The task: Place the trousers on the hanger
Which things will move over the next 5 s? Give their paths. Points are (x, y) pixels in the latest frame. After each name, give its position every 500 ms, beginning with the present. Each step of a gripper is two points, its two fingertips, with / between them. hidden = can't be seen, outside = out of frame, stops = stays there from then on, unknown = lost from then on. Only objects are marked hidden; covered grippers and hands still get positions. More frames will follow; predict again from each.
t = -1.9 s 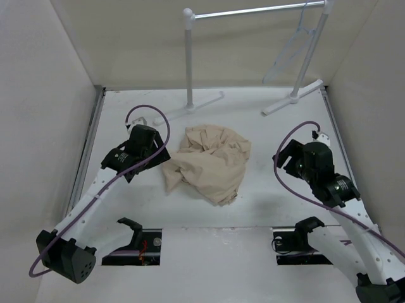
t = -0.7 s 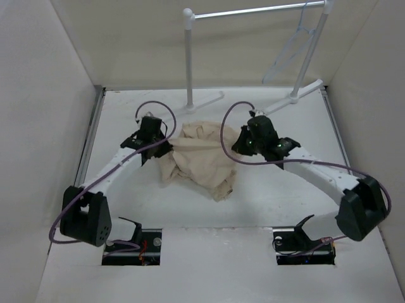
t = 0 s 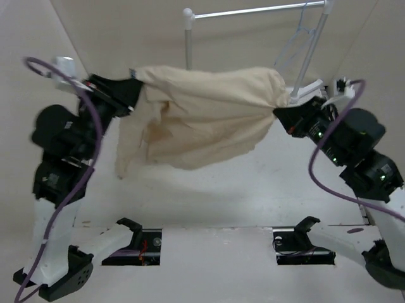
beige trousers: (198, 115) (202, 175) (202, 175) (202, 175) (203, 174) (209, 171) (210, 162) (214, 144) (211, 143) (210, 143) (207, 144)
robot's left gripper: (142, 78)/(147, 76) (164, 163)/(180, 157) (118, 193)/(125, 177) (128, 201)/(132, 191) (130, 185)/(131, 183) (115, 158)/(116, 156) (76, 122)/(77, 120) (122, 91)/(134, 80) (129, 164)/(137, 153) (139, 158)/(143, 150) (111, 140)/(112, 138)
robot's right gripper: (275, 107)/(275, 107) (294, 156)/(305, 164) (278, 154)/(286, 158) (284, 154)/(297, 162) (300, 149)/(307, 155) (297, 148)/(297, 148) (318, 135)/(318, 135) (309, 119)/(309, 119) (295, 125)/(297, 127) (278, 165)/(288, 174) (280, 167)/(280, 167)

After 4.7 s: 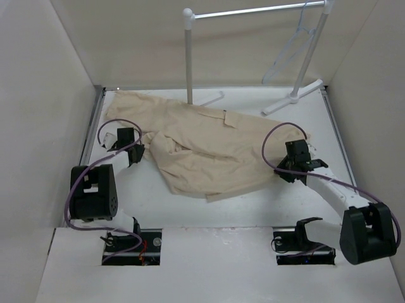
beige trousers: (210, 143) (205, 145) (200, 147) (197, 148) (197, 148) (197, 147) (196, 147) (198, 152) (199, 159) stops
robot's left gripper: (141, 153)/(141, 151) (87, 135)/(87, 132) (80, 145)/(81, 142) (117, 135)/(128, 125) (175, 180)/(188, 176) (177, 187)/(190, 183) (171, 179)/(173, 178) (153, 168)/(155, 167) (152, 167)/(163, 161) (194, 182)/(207, 182) (178, 186)/(189, 184)
robot's right gripper: (276, 172)/(280, 174) (281, 161)/(281, 161) (286, 160)/(286, 160) (279, 142)/(289, 151) (296, 172)/(298, 175) (289, 163)/(294, 170) (295, 155)/(295, 155) (313, 179)/(313, 179) (306, 179)/(319, 191) (311, 155)/(317, 163) (311, 150)/(311, 150)

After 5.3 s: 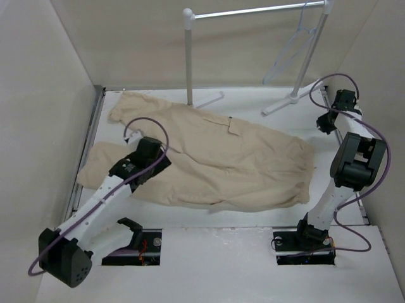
beige trousers: (199, 157) (199, 157) (199, 157) (199, 157) (199, 156) (202, 156) (211, 151) stops
robot's left gripper: (153, 167)/(164, 158) (118, 140)/(123, 130) (125, 133)/(130, 123) (122, 134)/(126, 124) (113, 131)/(116, 120) (114, 132)/(117, 121) (114, 131)/(116, 121) (123, 132)/(125, 125) (117, 130)/(118, 128) (107, 130)/(111, 119) (105, 188)/(107, 176)
robot's right gripper: (320, 125)/(321, 127) (288, 130)/(288, 131) (313, 138)/(319, 148) (311, 143)/(314, 148) (307, 141)/(314, 150) (315, 141)/(315, 141) (319, 113)/(326, 123) (270, 140)/(279, 147) (265, 165)/(274, 172) (265, 163)/(277, 172) (260, 161)/(264, 163)

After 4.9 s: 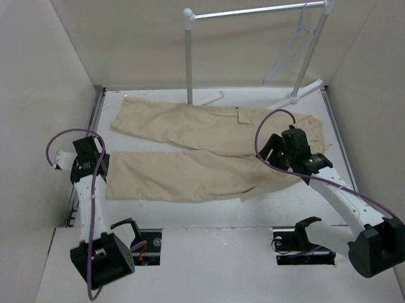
beige trousers: (211, 149) (211, 149) (214, 147) (216, 147) (216, 147) (214, 144) (210, 137) (210, 131) (210, 129) stops
robot's left gripper: (102, 173)/(104, 161) (119, 214)/(119, 200) (118, 185)/(119, 182) (117, 170)/(117, 168) (116, 170)/(117, 167) (93, 165)/(94, 162) (93, 117)/(93, 115) (108, 84)/(109, 82) (112, 91)/(119, 80) (135, 106)/(142, 96) (131, 108)/(138, 98)
robot's right gripper: (258, 156)/(269, 162) (260, 165)/(266, 168) (296, 164)/(304, 175) (309, 180)/(312, 188) (305, 173)/(307, 177) (307, 169)/(307, 169) (309, 153)/(309, 153) (307, 117)/(307, 117) (297, 117)/(302, 124) (300, 134)/(308, 142) (307, 133)/(307, 133)

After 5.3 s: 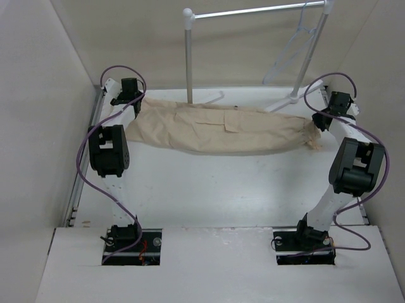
beige trousers: (213, 128) (215, 128) (211, 133) (206, 148) (204, 160) (205, 160) (227, 159) (245, 159) (226, 161) (210, 163) (209, 165)
robot's left gripper: (130, 107)/(136, 97) (129, 111)/(136, 101) (141, 114)/(147, 105) (122, 143)/(127, 132) (129, 136)/(137, 124) (162, 145)/(173, 136) (156, 156)/(167, 147) (172, 153)/(185, 146) (128, 139)/(138, 127) (110, 150)/(116, 135) (171, 149)/(181, 142)
robot's right gripper: (315, 121)/(315, 121) (320, 114)/(325, 127) (289, 130)/(289, 130) (285, 158)/(285, 158) (288, 142)/(296, 154) (303, 166)/(311, 182) (316, 161)/(316, 162) (338, 118)/(338, 119) (257, 111)/(257, 111) (162, 161)/(176, 159) (237, 152)/(237, 152)

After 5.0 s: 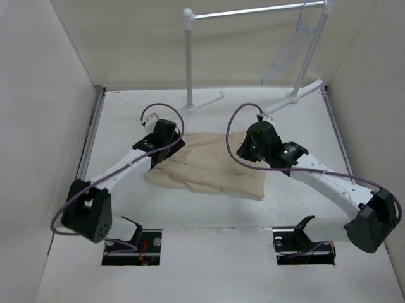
light blue hanger: (292, 48) (292, 48) (292, 48) (292, 48) (292, 48) (289, 44) (291, 43) (277, 86) (262, 126) (259, 145) (256, 160)
robot's left gripper: (171, 149)/(181, 142) (157, 171)/(165, 163) (162, 157)/(173, 149) (161, 165)/(172, 157) (169, 154)/(172, 152) (172, 158)/(179, 154) (174, 140)/(188, 132) (225, 100)/(239, 97) (255, 124)/(267, 125) (255, 135)/(257, 135) (253, 155)/(255, 155)
robot's right gripper: (237, 152)/(237, 152) (252, 193)/(252, 194) (240, 168)/(241, 169) (236, 160)/(246, 164) (284, 63)/(291, 68) (269, 67)/(270, 68) (276, 58)/(276, 58) (262, 116)/(262, 116) (255, 150)/(255, 150) (261, 158)/(267, 159) (265, 162)/(265, 162)

